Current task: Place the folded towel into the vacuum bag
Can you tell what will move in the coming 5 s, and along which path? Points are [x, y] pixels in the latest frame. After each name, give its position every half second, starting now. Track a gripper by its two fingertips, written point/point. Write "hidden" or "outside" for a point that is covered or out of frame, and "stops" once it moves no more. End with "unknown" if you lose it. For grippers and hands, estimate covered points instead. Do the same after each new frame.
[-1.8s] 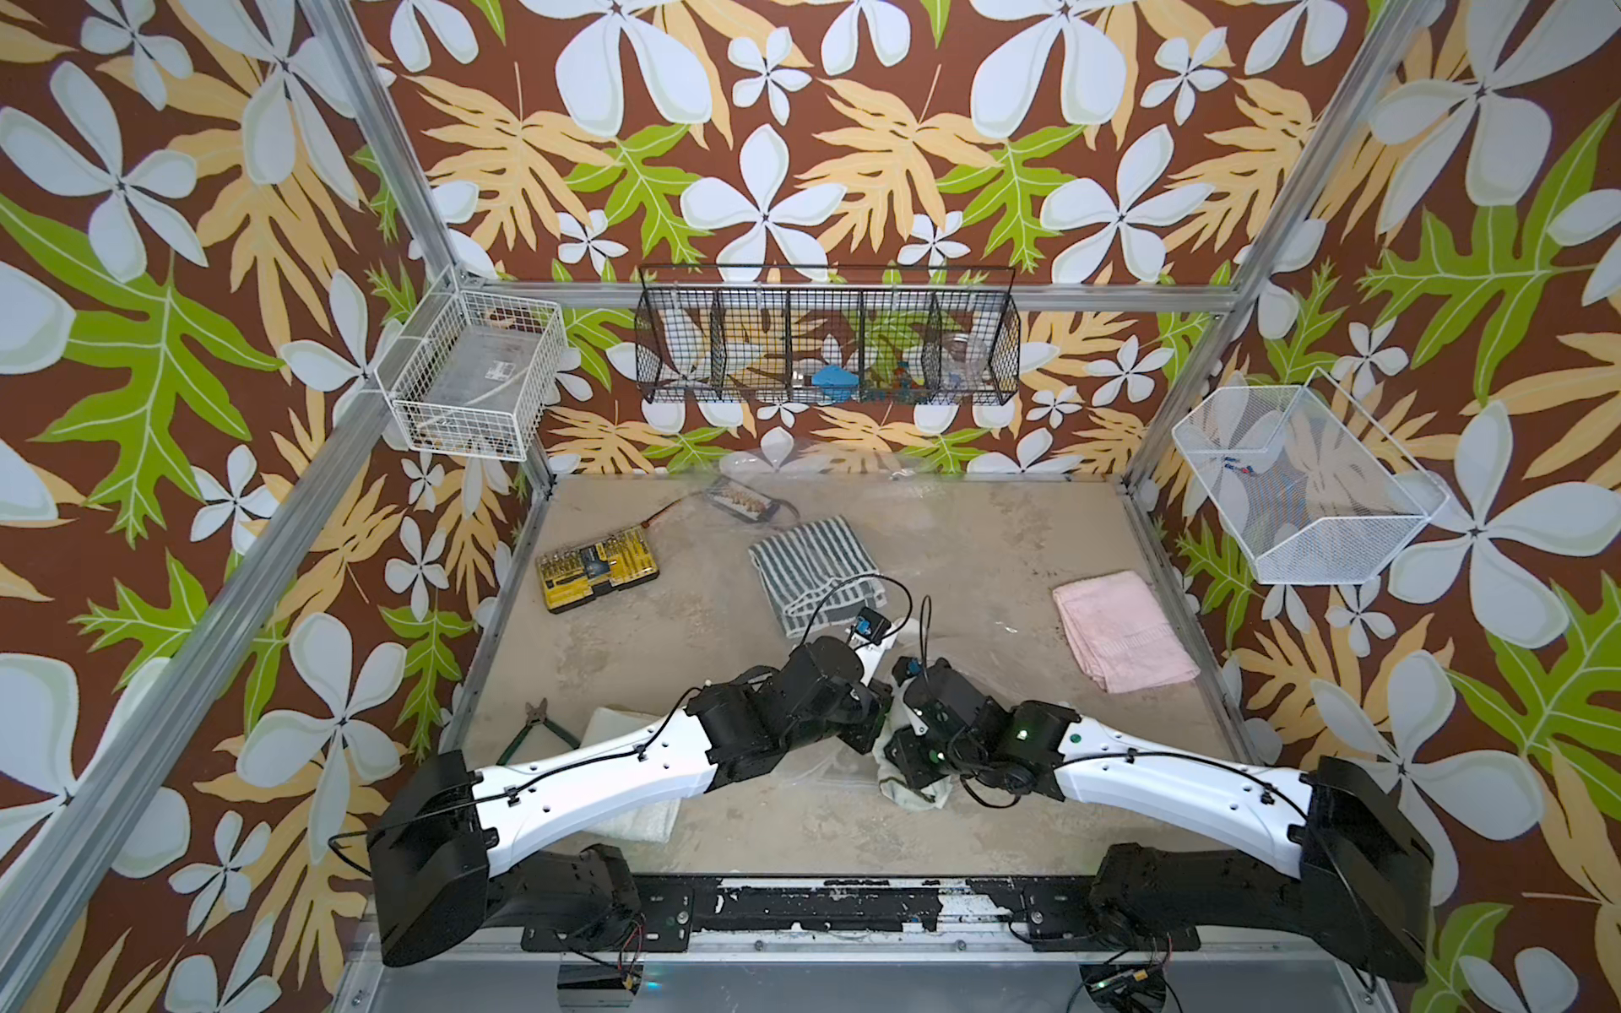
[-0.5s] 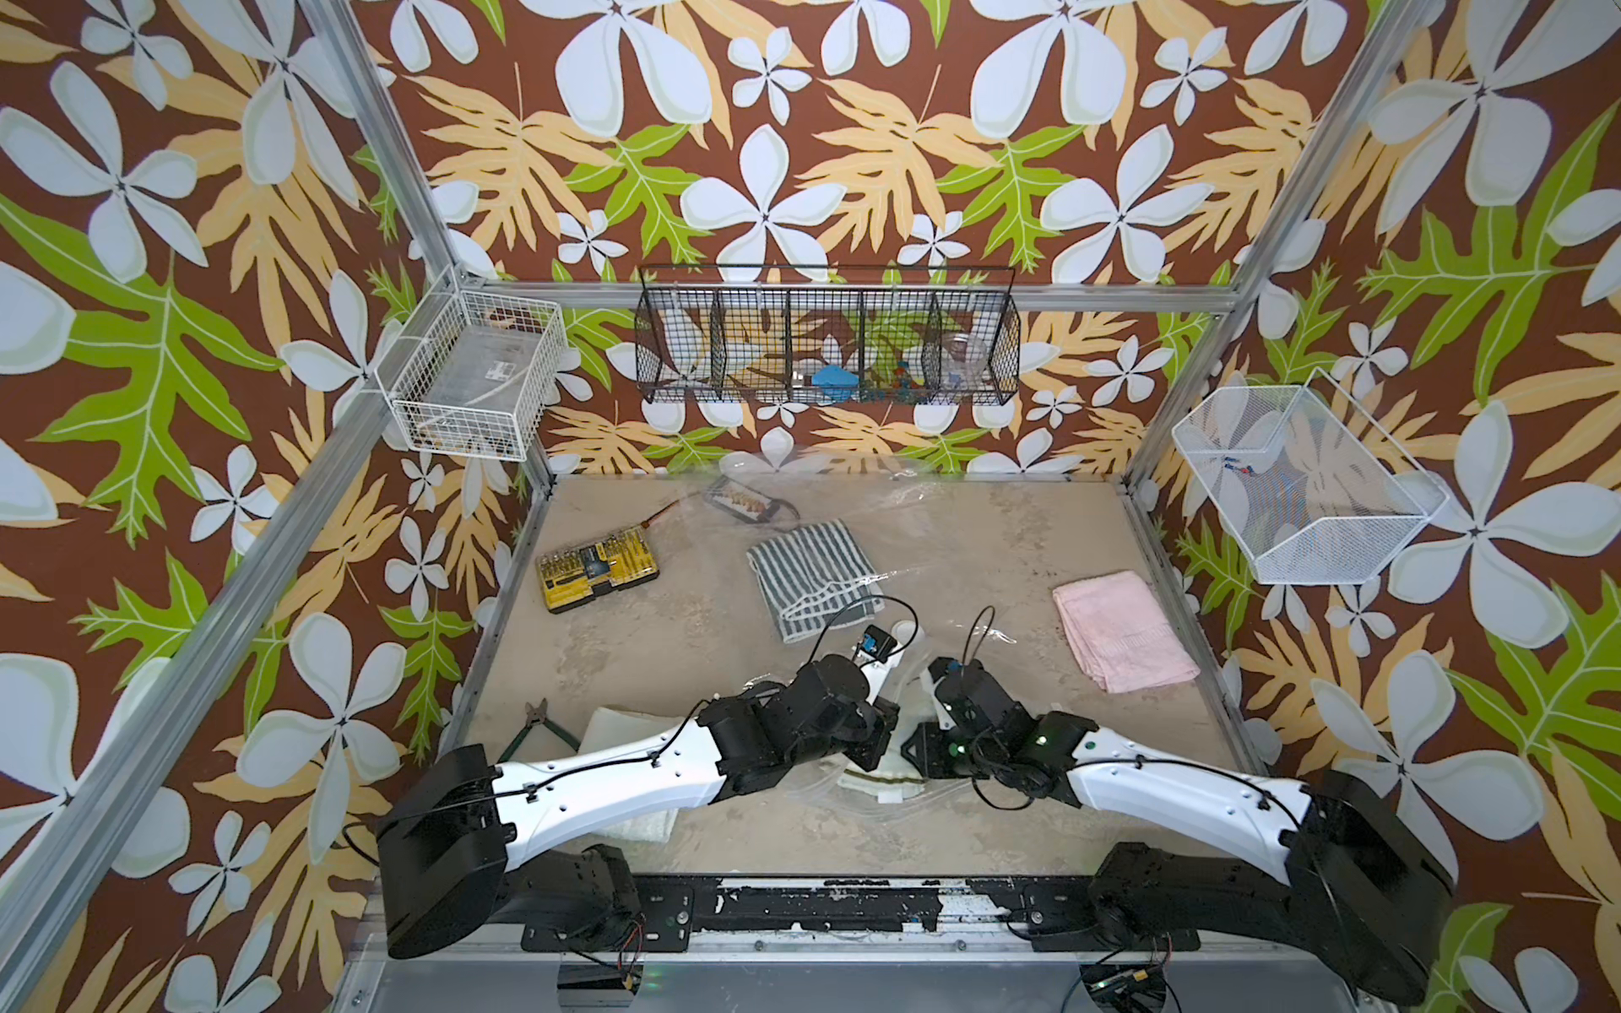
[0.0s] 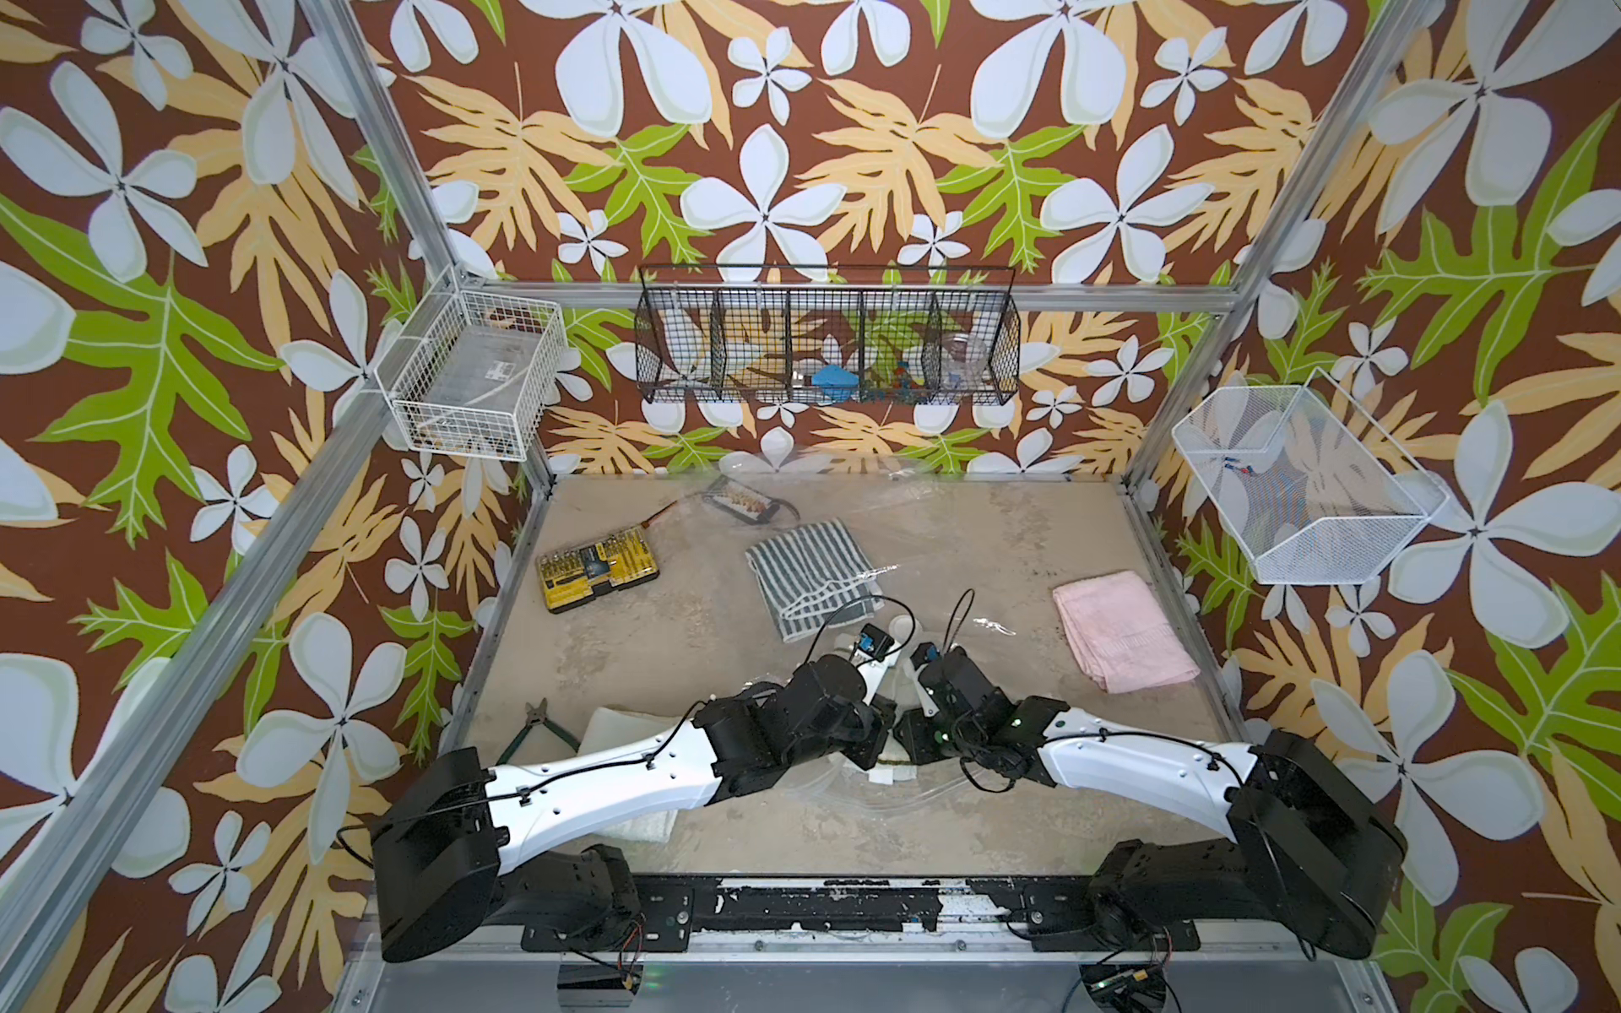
pale green folded towel: [864, 732] [862, 729] [860, 726] [858, 724] [853, 723] [848, 722] [840, 723] stops
robot's left gripper: [893, 708]/[894, 709] [892, 705]/[893, 706] [891, 704]/[892, 705] [895, 699]/[896, 699] [901, 702]/[902, 703] [900, 703]/[901, 704] [894, 707]/[895, 708] [884, 714]/[885, 715] [891, 706]/[892, 707] [886, 709]/[902, 720] [723, 693]/[773, 684]
robot's right gripper: [894, 733]/[908, 731] [886, 742]/[893, 737] [874, 721]/[899, 705] [907, 744]/[953, 740] [899, 748]/[926, 765] [885, 733]/[892, 740] [864, 756]/[867, 756] [854, 734]/[878, 728] [896, 720]/[903, 720] [882, 661]/[893, 662] [878, 708]/[900, 710]

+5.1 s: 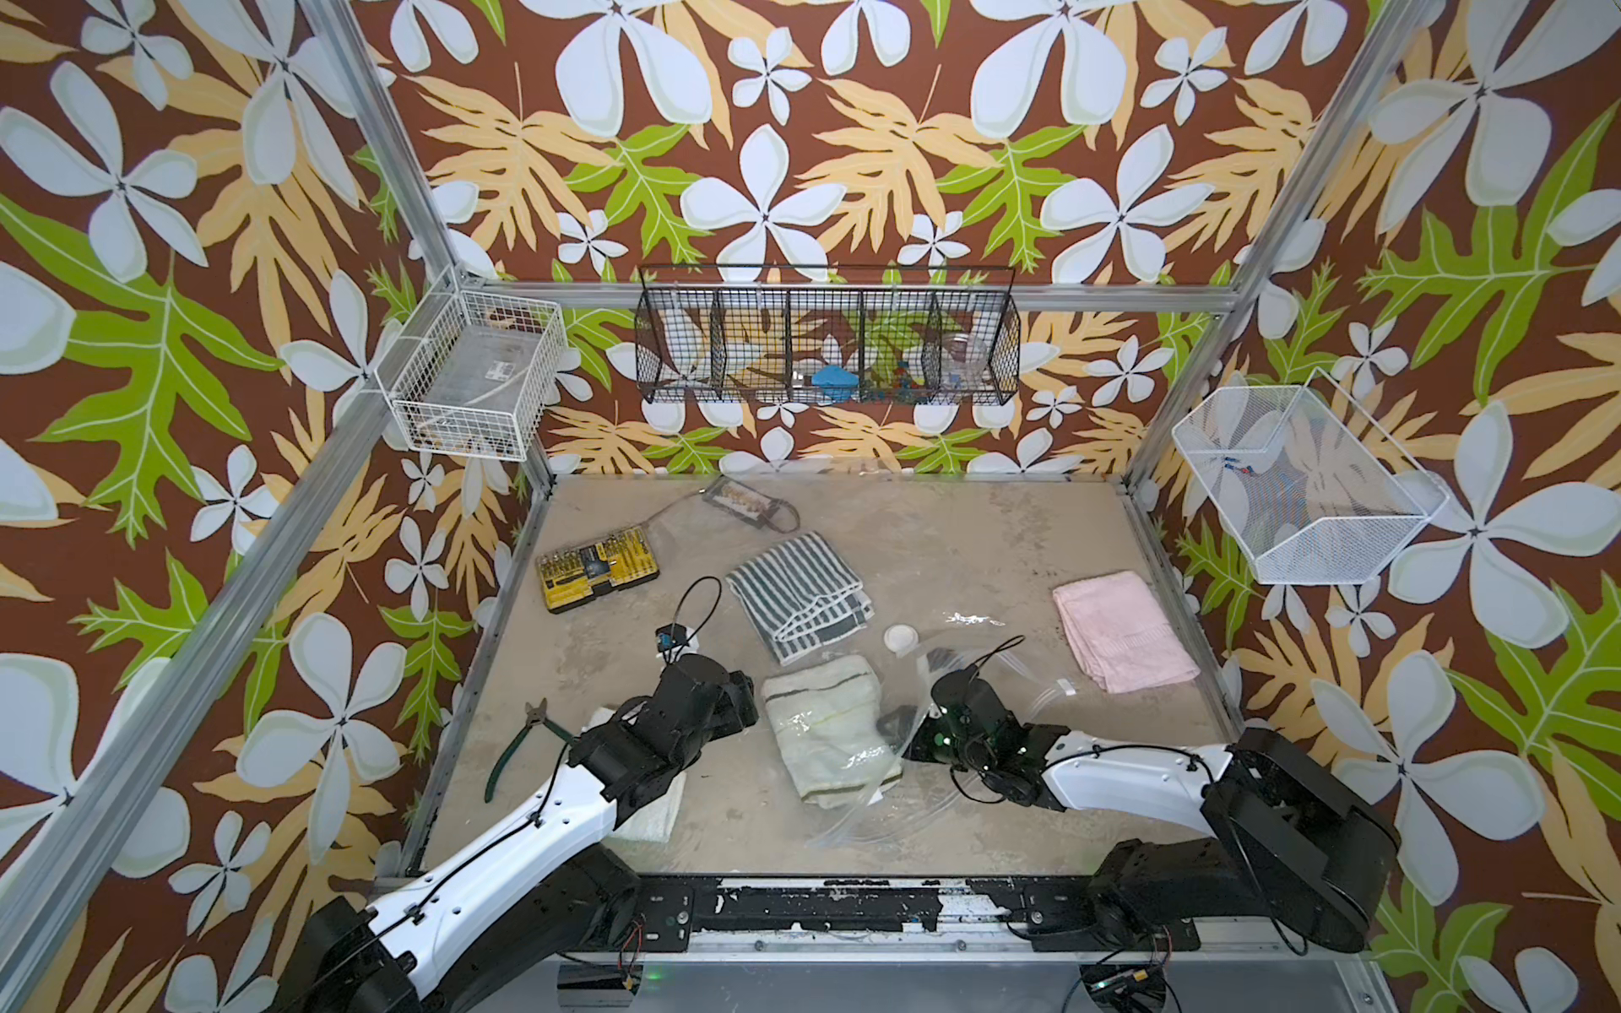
pale green folded towel: [831, 729] [831, 729] [833, 724] [833, 720] [833, 721] [835, 719] [835, 716] [832, 713] [823, 706] [810, 696] [799, 695]
clear plastic vacuum bag: [866, 648] [866, 648] [866, 645] [866, 643] [866, 643] [866, 643] [866, 643] [862, 639] [854, 634] [843, 627] [835, 626]
robot's left gripper: [701, 699]/[750, 683] [684, 657]/[729, 631] [810, 642]/[855, 658] [878, 647]/[920, 679] [906, 633]/[908, 634] [905, 650]/[931, 673] [917, 652]/[919, 654] [910, 652]/[911, 653] [919, 676]/[920, 677] [816, 636]/[856, 651] [652, 656]/[694, 628]
robot's right gripper: [878, 725]/[903, 728] [890, 700]/[902, 703] [863, 648]/[879, 653] [854, 648]/[871, 652] [868, 676]/[880, 680] [860, 661]/[870, 666] [864, 666]/[875, 671] [848, 648]/[861, 657] [833, 628]/[846, 646] [827, 616]/[829, 620] [804, 620]/[804, 621]

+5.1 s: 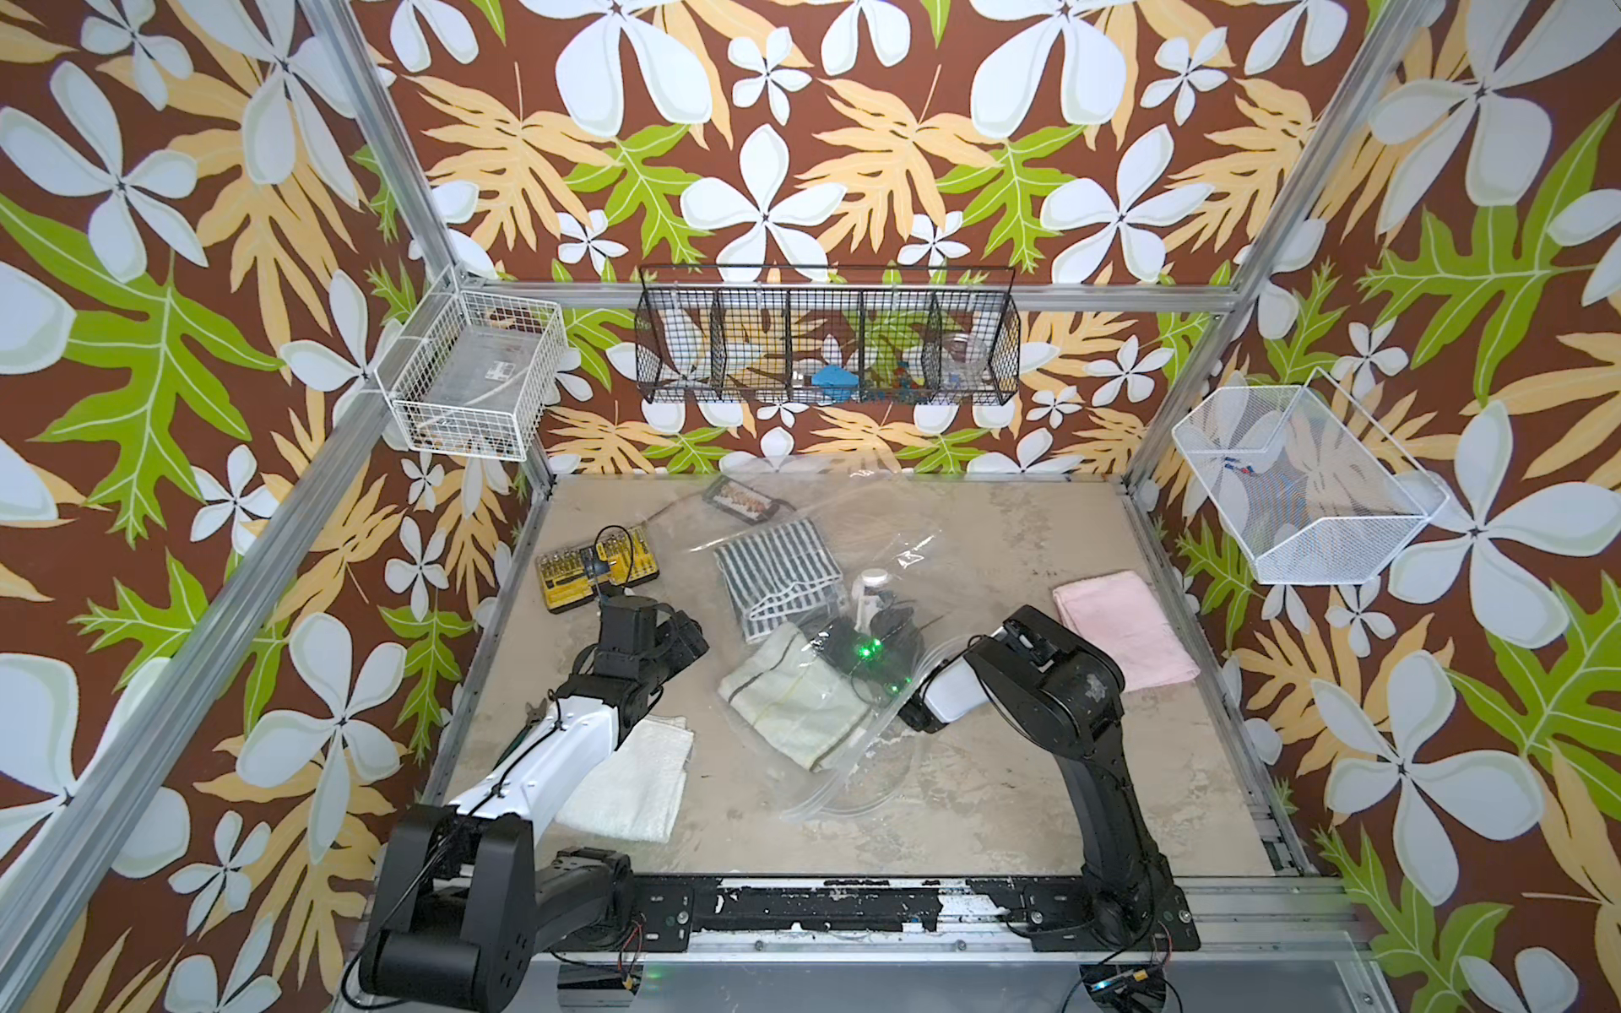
striped folded towel: [778, 577] [783, 582] [780, 577] [770, 569] [770, 588] [773, 598] [787, 596] [802, 594] stops
clear plastic vacuum bag: [833, 626] [843, 633] [838, 628] [827, 619] [833, 627] [846, 631] [857, 636] [868, 641] stops
robot's left gripper: [656, 655]/[696, 626] [674, 638]/[709, 611] [684, 642]/[717, 617] [690, 641]/[723, 617] [693, 634]/[728, 609] [697, 626]/[732, 601] [719, 634]/[754, 612] [731, 633]/[765, 611] [751, 620]/[786, 601] [710, 621]/[749, 601] [694, 591]/[740, 578]
robot's right gripper: [800, 626]/[800, 627] [826, 634]/[836, 643] [819, 606]/[828, 626] [792, 609]/[793, 609] [785, 645]/[785, 645] [823, 648]/[842, 654] [848, 707]/[875, 709] [888, 735]/[890, 737] [859, 715]/[870, 723] [904, 727]/[937, 742] [932, 678]/[971, 682]

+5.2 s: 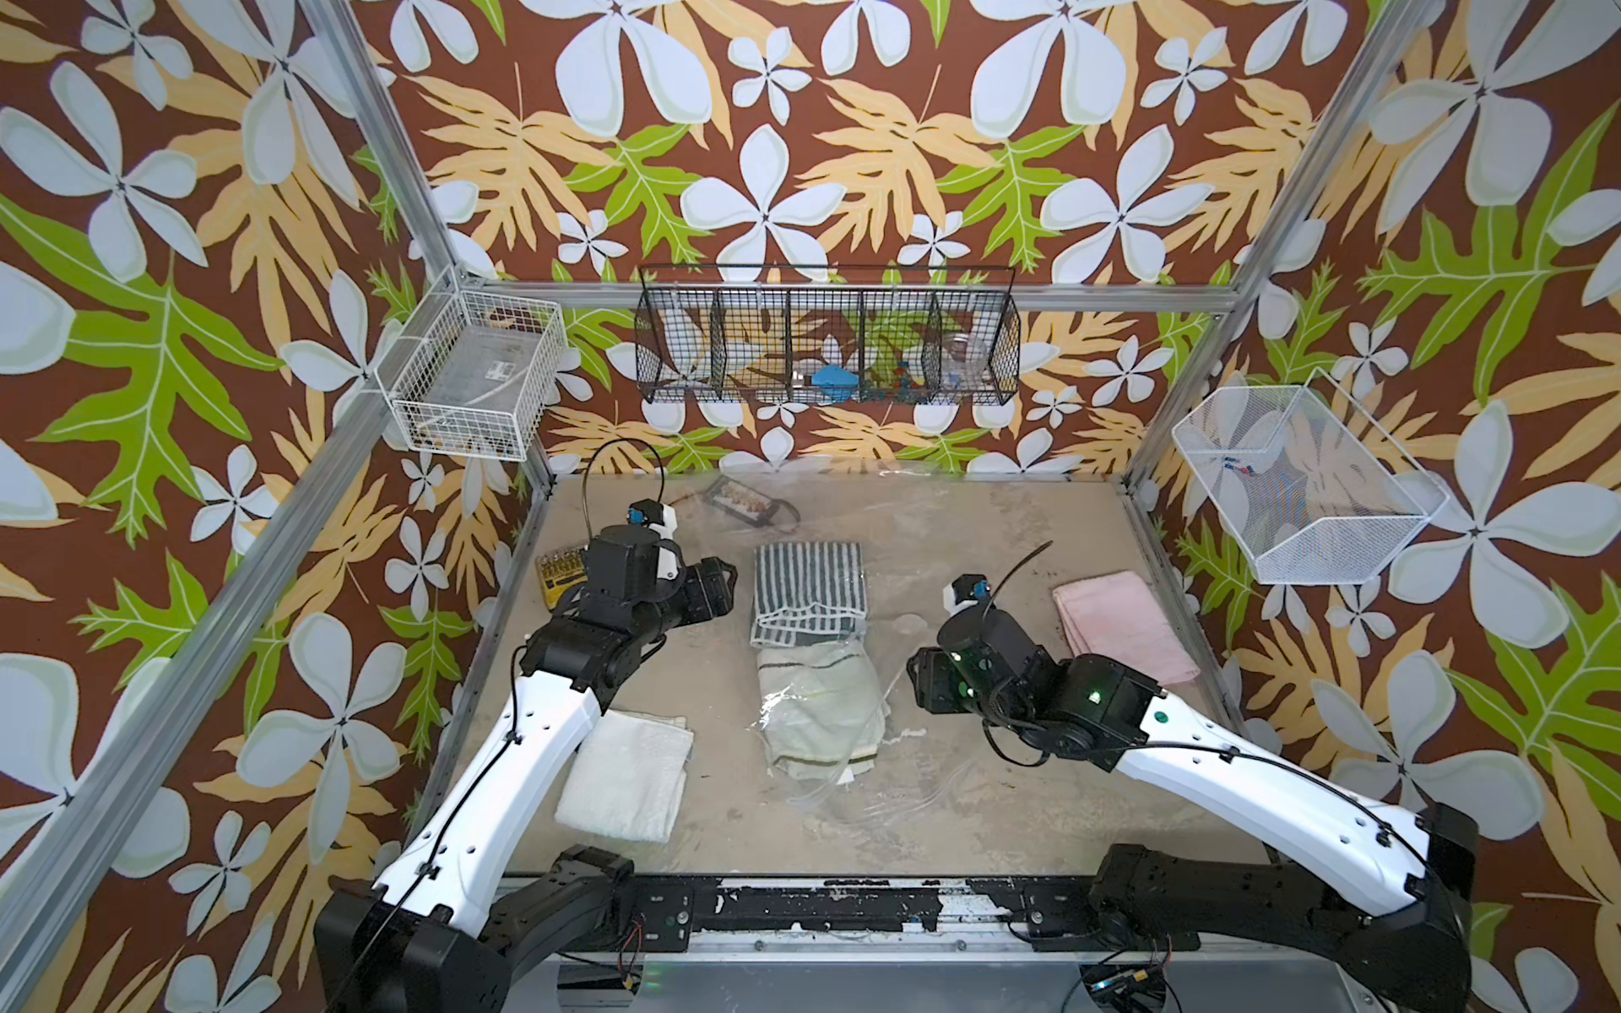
pink folded towel: [1122, 631] [1122, 631] [1122, 631] [1114, 631] [1081, 618] [1048, 605] [947, 620] [932, 620] [937, 620] [934, 633] [941, 653]
robot's left gripper: [687, 583]/[735, 571] [690, 588]/[737, 579] [739, 620]/[785, 616] [793, 624]/[837, 625] [803, 623]/[846, 625] [801, 622]/[844, 624] [796, 627]/[839, 627] [806, 630]/[848, 628] [876, 633]/[918, 636] [884, 630]/[924, 632] [924, 635]/[946, 635]
robot's right gripper: [908, 664]/[946, 663] [913, 603]/[962, 602] [908, 670]/[952, 666] [1031, 641]/[1084, 653] [1064, 630]/[1098, 642] [1053, 611]/[1057, 613] [939, 623]/[943, 624] [905, 601]/[945, 608] [954, 615]/[992, 625] [970, 670]/[979, 674] [969, 646]/[995, 663]

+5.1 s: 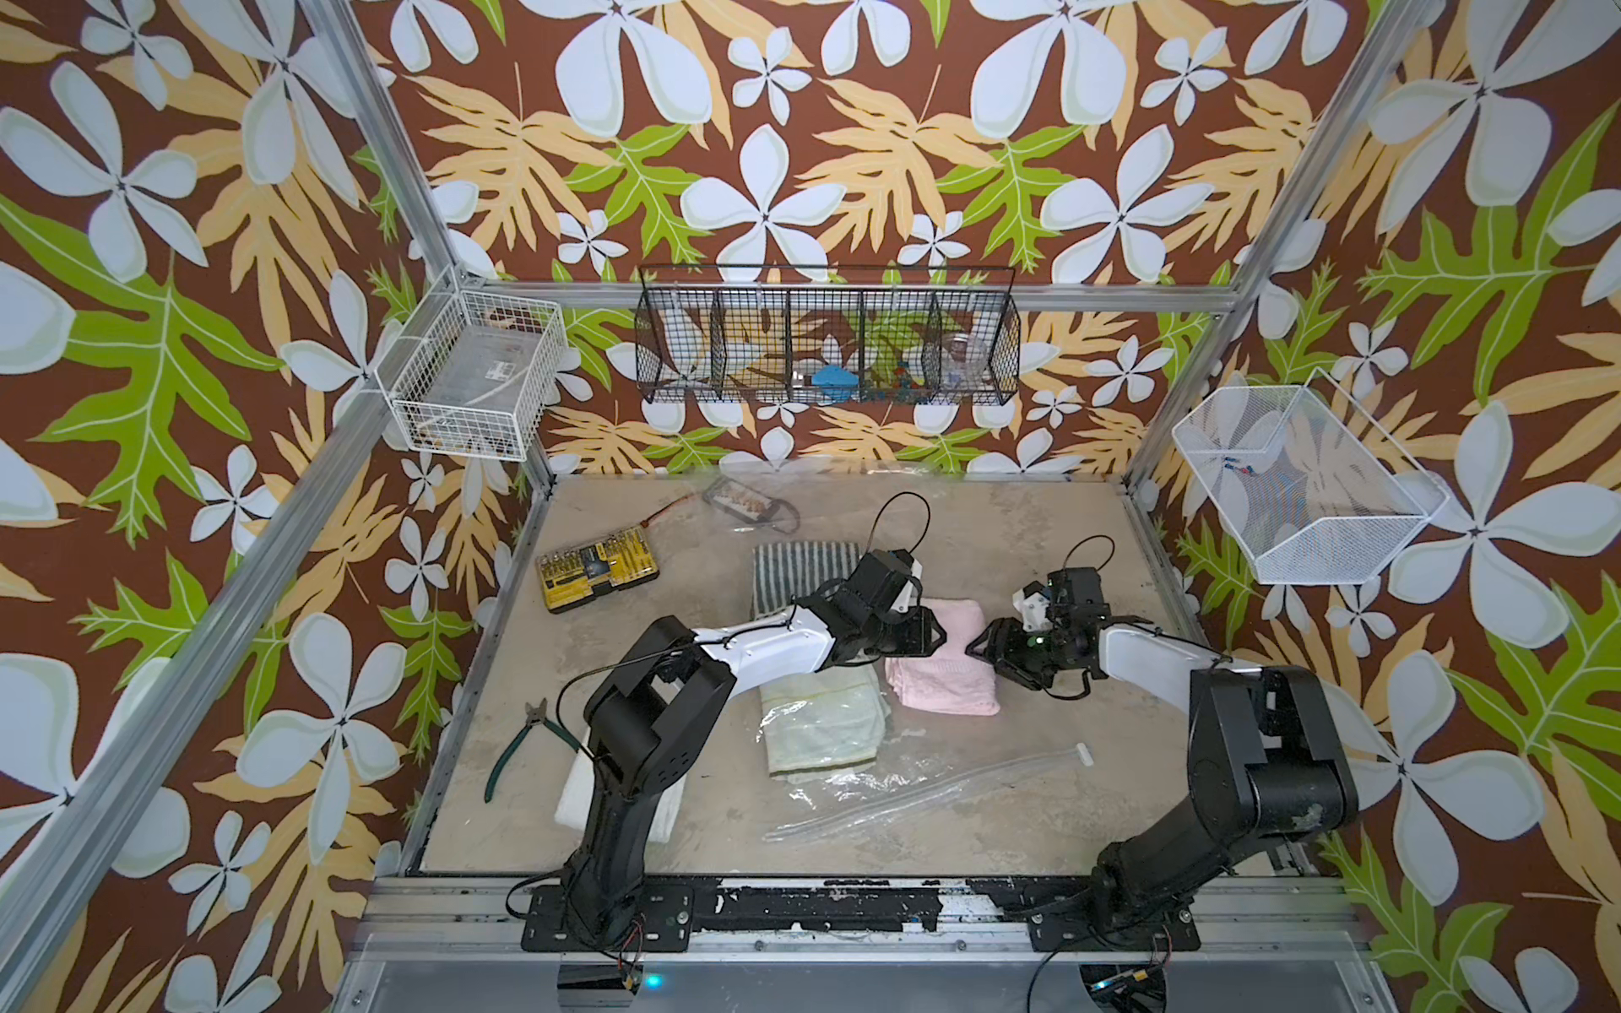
pink folded towel: [942, 656] [942, 644] [927, 651] [928, 641] [929, 630] [968, 612] [1025, 640] [1053, 639] [1050, 646] [1046, 662] [973, 761]
robot's left gripper: [925, 638]/[946, 637] [930, 652]/[941, 652] [886, 645]/[896, 644] [862, 666]/[871, 666] [844, 670]/[854, 670] [881, 691]/[915, 707] [927, 752]/[962, 801] [911, 737]/[933, 786] [927, 725]/[940, 752] [938, 687]/[939, 689] [939, 647]/[940, 648]
robot's right gripper: [967, 651]/[993, 667] [942, 635]/[947, 636] [930, 652]/[936, 653] [883, 655]/[925, 655] [897, 638]/[925, 635] [970, 606]/[984, 606] [1021, 634]/[1031, 635] [1046, 633]/[1056, 634] [1043, 641]/[1052, 642] [1045, 644]/[1054, 645] [971, 752]/[978, 752]

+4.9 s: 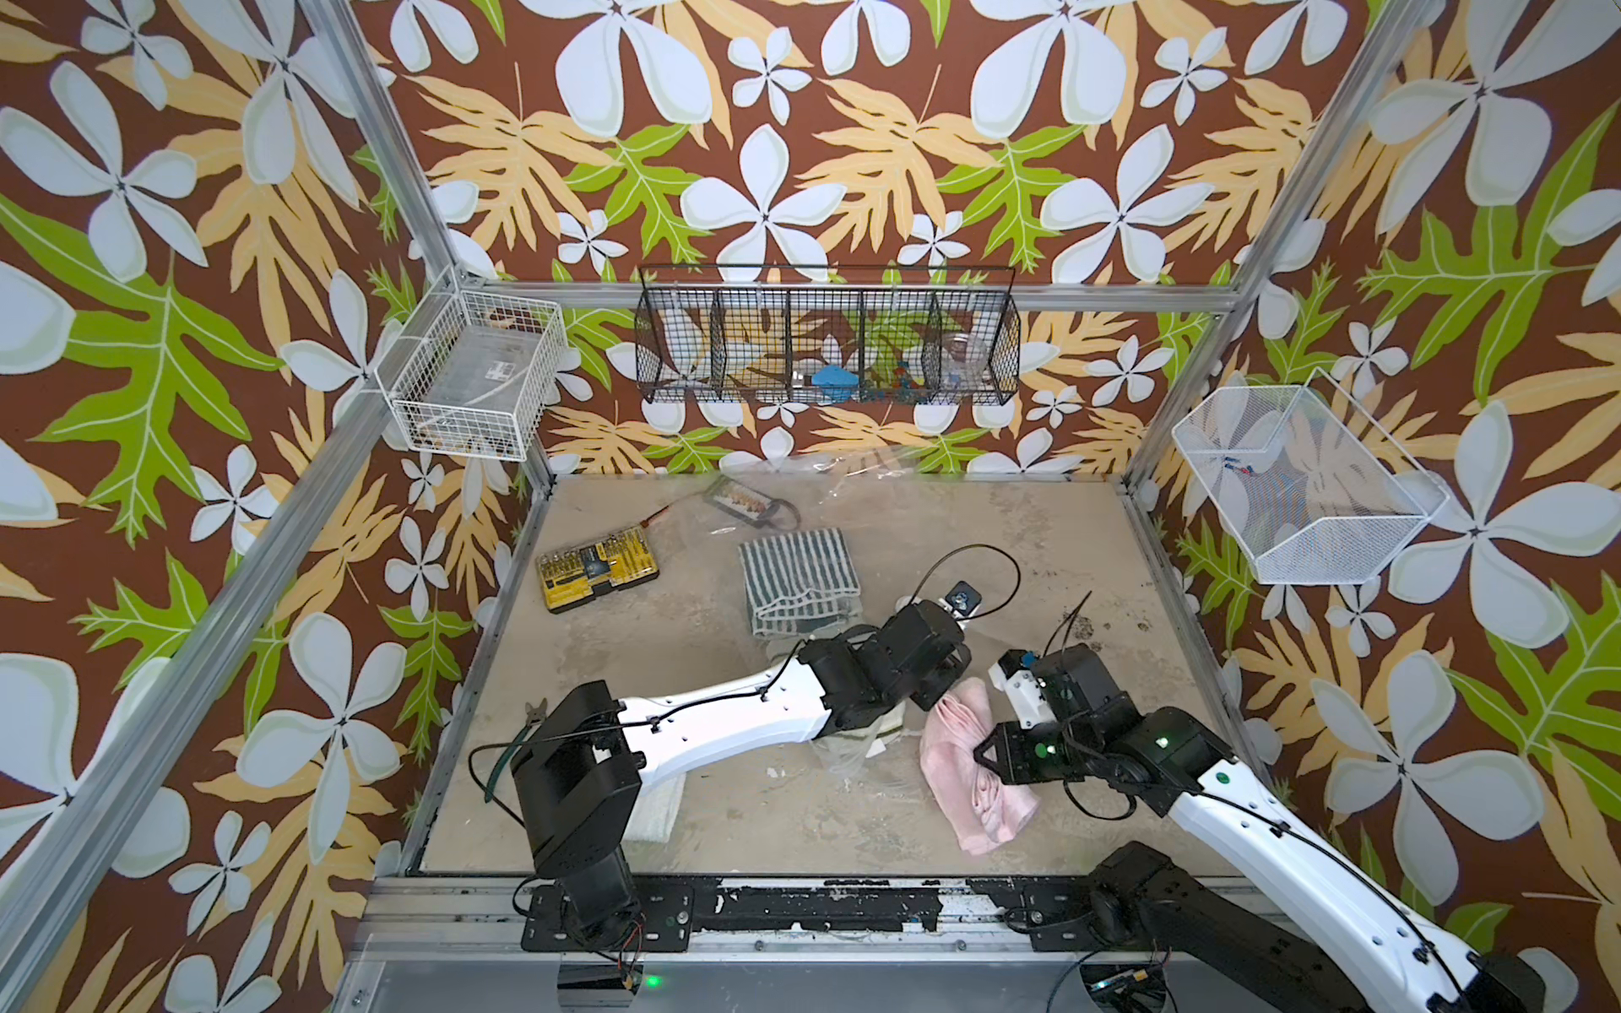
pale green folded towel: [833, 691] [833, 691] [833, 691] [835, 693] [840, 696] [844, 700] [847, 700] [848, 700] [852, 703] [861, 707] [866, 709]
pink folded towel: [978, 765] [960, 735] [973, 716] [974, 704] [976, 686] [976, 668] [972, 658] [971, 658] [968, 647] [955, 618] [941, 594]
robot's left gripper: [938, 645]/[939, 647] [943, 653]/[944, 654] [945, 662]/[946, 663] [944, 680]/[945, 681] [949, 683]/[950, 684] [966, 706]/[967, 708] [975, 701]/[976, 702] [976, 702]/[977, 703] [981, 702]/[982, 703] stops
robot's right gripper: [974, 755]/[982, 754] [953, 701]/[961, 700] [957, 697]/[1004, 692] [998, 718]/[1045, 729] [984, 745]/[1007, 761] [985, 686]/[989, 689] [986, 694]/[1007, 716] [1000, 698]/[1019, 719] [985, 693]/[998, 711] [976, 663]/[980, 669] [960, 632]/[964, 637]

